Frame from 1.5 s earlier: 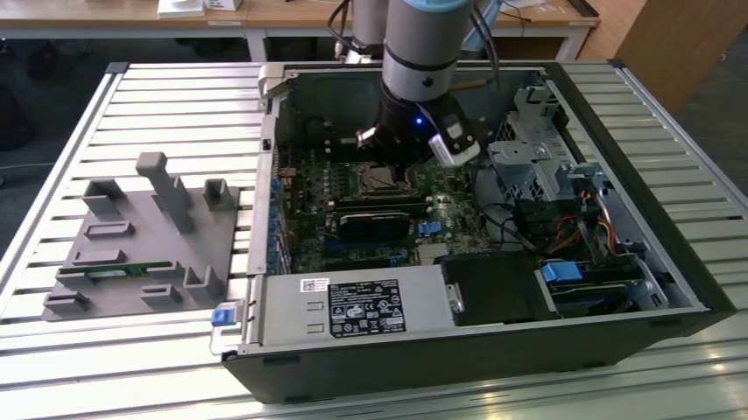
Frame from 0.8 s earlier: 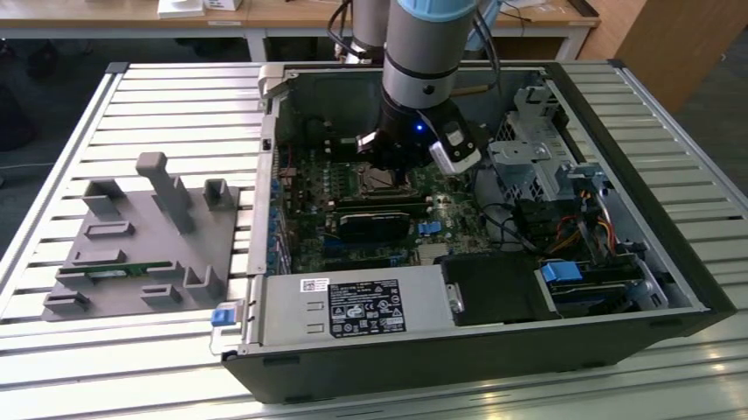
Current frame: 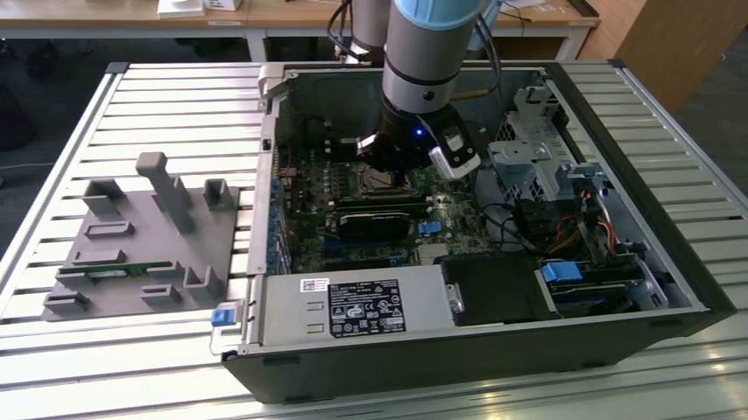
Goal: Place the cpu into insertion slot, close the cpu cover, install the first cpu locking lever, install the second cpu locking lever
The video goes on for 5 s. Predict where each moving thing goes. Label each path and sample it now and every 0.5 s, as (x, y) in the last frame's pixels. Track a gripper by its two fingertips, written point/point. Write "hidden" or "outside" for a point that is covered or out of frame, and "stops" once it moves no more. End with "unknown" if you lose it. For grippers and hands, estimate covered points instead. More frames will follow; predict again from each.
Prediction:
metal cpu locking lever: (400, 186) (397, 186) (395, 186) (392, 186) (390, 187) (388, 189) (386, 190) (385, 191) hidden hidden hidden
gripper: (396, 187)/(396, 187) (387, 189)/(386, 189) (378, 191)/(377, 191) (377, 193)/(377, 193) (374, 192)/(374, 192) (371, 195)/(371, 195) (369, 198)/(369, 198) (368, 199)/(368, 199) stops

